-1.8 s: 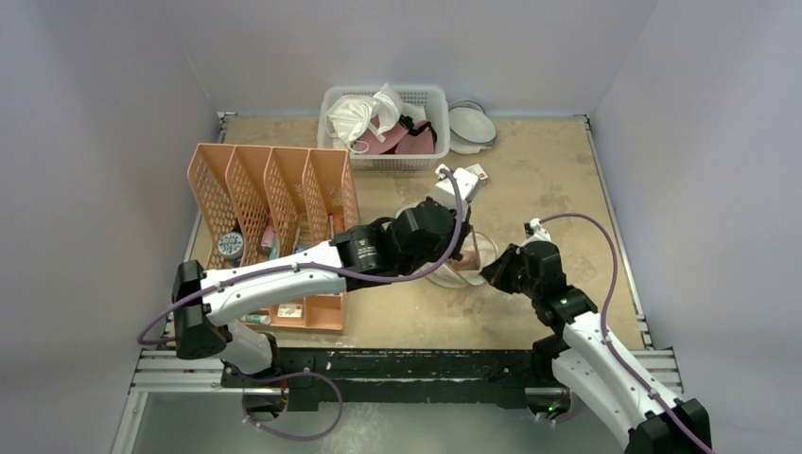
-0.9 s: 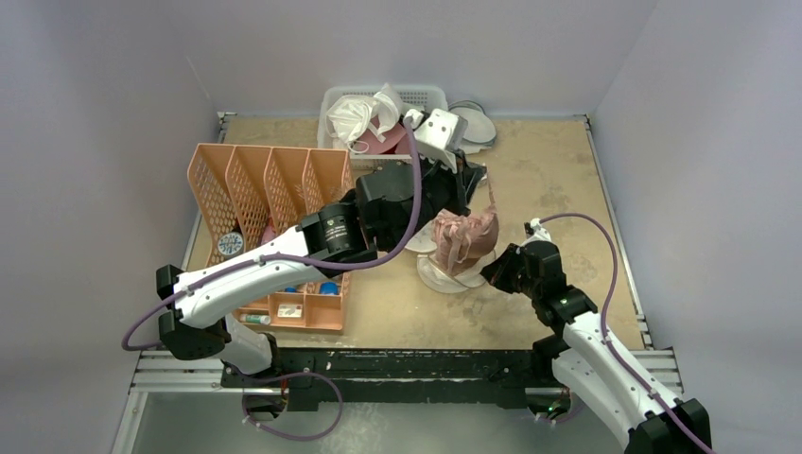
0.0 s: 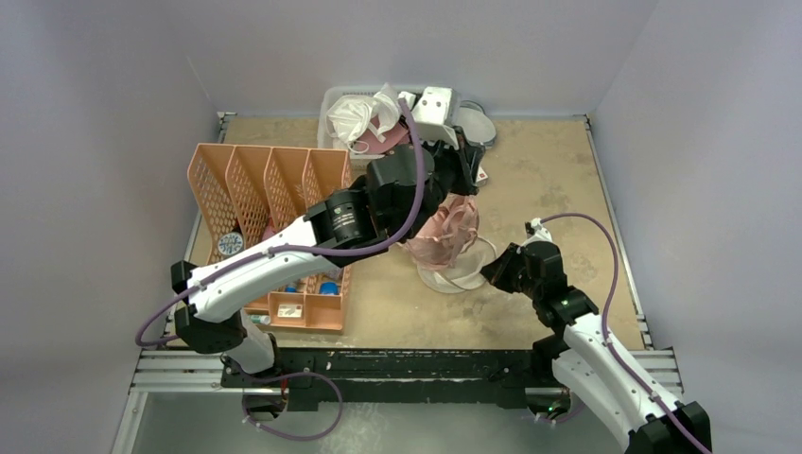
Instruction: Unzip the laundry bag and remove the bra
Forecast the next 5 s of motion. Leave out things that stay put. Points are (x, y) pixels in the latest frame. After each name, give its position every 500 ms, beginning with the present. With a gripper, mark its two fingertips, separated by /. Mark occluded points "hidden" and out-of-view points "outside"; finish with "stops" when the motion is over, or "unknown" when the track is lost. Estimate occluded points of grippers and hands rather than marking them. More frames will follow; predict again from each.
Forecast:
pink satin bra: (445, 231) (461, 222) (440, 164) (423, 103) (417, 96) (415, 106) (410, 111) (402, 108) (393, 108) (400, 110) (422, 117)
robot's left gripper: (482, 146)/(484, 146) (481, 147)/(482, 147) (453, 37)/(455, 37) outside (397, 6)/(398, 6) (398, 44)/(399, 44) (380, 79)/(381, 79) (336, 88)/(337, 88) (322, 101)/(322, 101) (331, 106)/(335, 105) (333, 106)/(356, 100)

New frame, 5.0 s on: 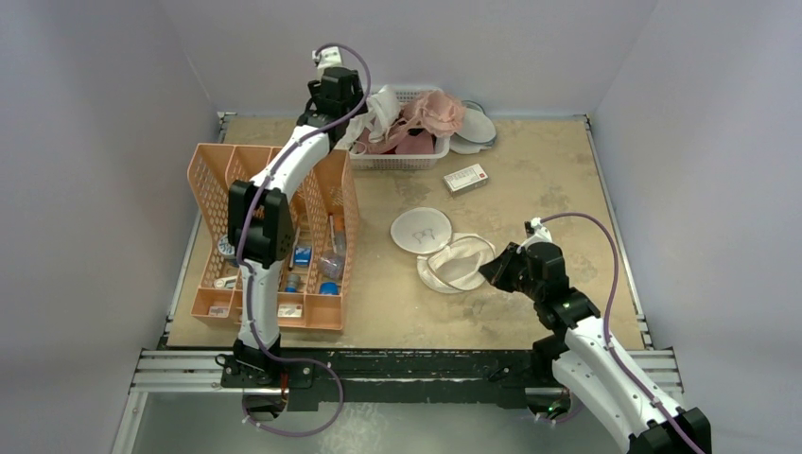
pink satin bra: (424, 118) (428, 119) (431, 121) (431, 121) (423, 120) (409, 123) (404, 126) (398, 130) stops
round white mesh laundry bag: (444, 251) (444, 251) (444, 251) (444, 251) (444, 251) (444, 251) (444, 251) (444, 251) (440, 245) (429, 227) (442, 227)
robot's left gripper: (333, 106)/(357, 100) (382, 76)/(408, 73) (415, 121)/(440, 120) (408, 118)/(432, 117) (413, 128)/(418, 127) (383, 122)/(384, 122) (375, 127)/(392, 127) (377, 83)/(403, 81) (357, 96)/(392, 93) (328, 125)/(364, 128) (327, 122)/(363, 124)
robot's right gripper: (480, 267)/(481, 268) (480, 267)/(481, 267) (480, 266)/(481, 267) (480, 267)/(481, 267) (480, 267)/(481, 267) (480, 267)/(481, 267) (479, 268)/(479, 269) (478, 270)/(478, 270) (477, 239)/(477, 239) (453, 208)/(455, 208) (496, 219)/(499, 219)

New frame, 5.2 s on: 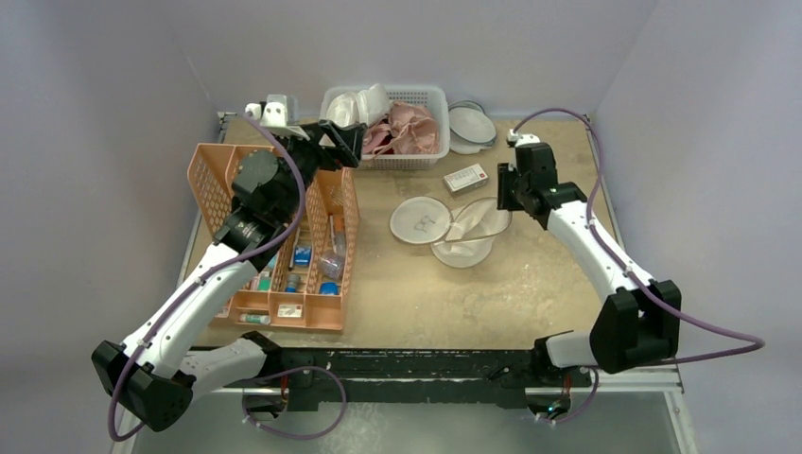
round white mesh laundry bag: (450, 228) (450, 229) (450, 229) (452, 229) (460, 232) (455, 234) (439, 231) (435, 229) (427, 253) (427, 277) (424, 283)
robot's left gripper: (327, 122)/(364, 124) (318, 124)/(355, 125) (268, 115)/(306, 108) (268, 115)/(306, 108) (269, 115)/(307, 108) (268, 116)/(306, 108) (273, 116)/(310, 109) (277, 117)/(314, 109) stops
robot's right gripper: (498, 199)/(511, 198) (433, 214)/(459, 202) (387, 239)/(406, 224) (390, 233)/(407, 222) (396, 230)/(409, 222) (409, 203)/(411, 202) (442, 193)/(444, 193) (451, 191)/(451, 191) (451, 221)/(451, 221) (455, 255)/(455, 255) (453, 276)/(454, 278)

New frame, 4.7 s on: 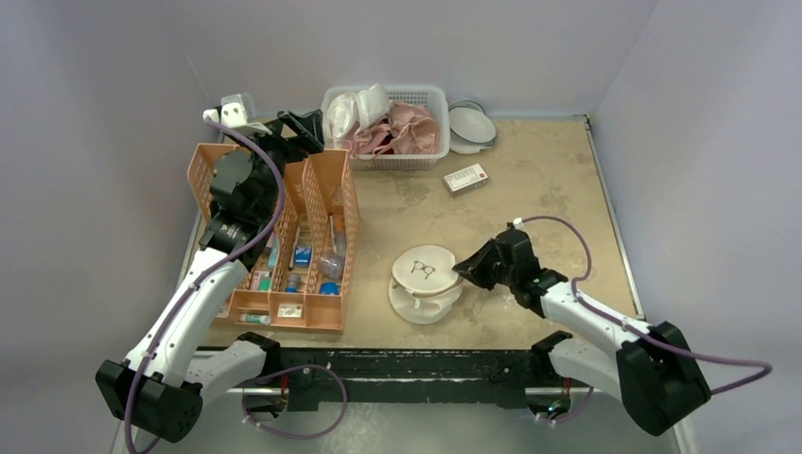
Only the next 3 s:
robot's left gripper: (282, 118)/(319, 111) (282, 118)/(319, 111) (282, 118)/(319, 111) (276, 121)/(315, 113) (227, 93)/(277, 80) (107, 83)/(160, 64) (173, 91)/(225, 74)
robot's right gripper: (454, 268)/(455, 269) (449, 272)/(451, 273) (452, 238)/(474, 246) (478, 162)/(516, 159) (546, 107)/(603, 102) (573, 85)/(637, 81) (567, 87)/(629, 85)

